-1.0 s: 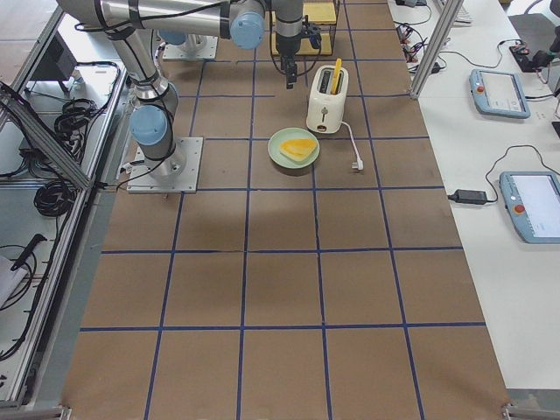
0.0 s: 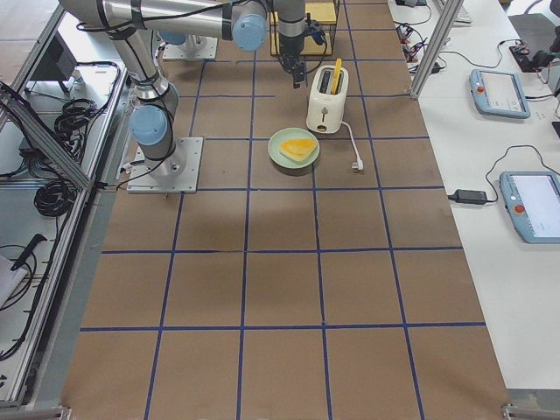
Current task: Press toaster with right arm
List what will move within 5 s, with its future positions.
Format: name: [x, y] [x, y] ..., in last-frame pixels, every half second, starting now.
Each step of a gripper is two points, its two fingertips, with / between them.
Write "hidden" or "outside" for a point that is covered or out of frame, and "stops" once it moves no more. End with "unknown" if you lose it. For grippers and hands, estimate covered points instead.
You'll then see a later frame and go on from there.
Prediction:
robot gripper: [296, 87]/[297, 87] [307, 98]/[309, 98] [316, 105]/[317, 105] [318, 109]/[320, 109] [320, 112]/[322, 112] [322, 115]/[323, 115] [322, 119]/[324, 119] [322, 123]/[324, 123] stops

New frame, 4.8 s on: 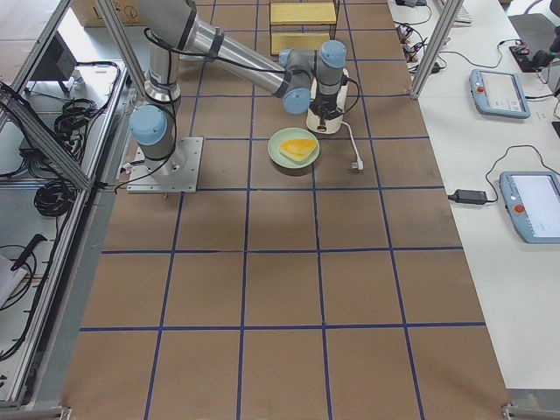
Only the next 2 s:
robot gripper: [322, 126]/[324, 126] [324, 122]/[326, 122] [321, 112]/[323, 112] [316, 99]/[318, 99] [311, 85]/[313, 85]

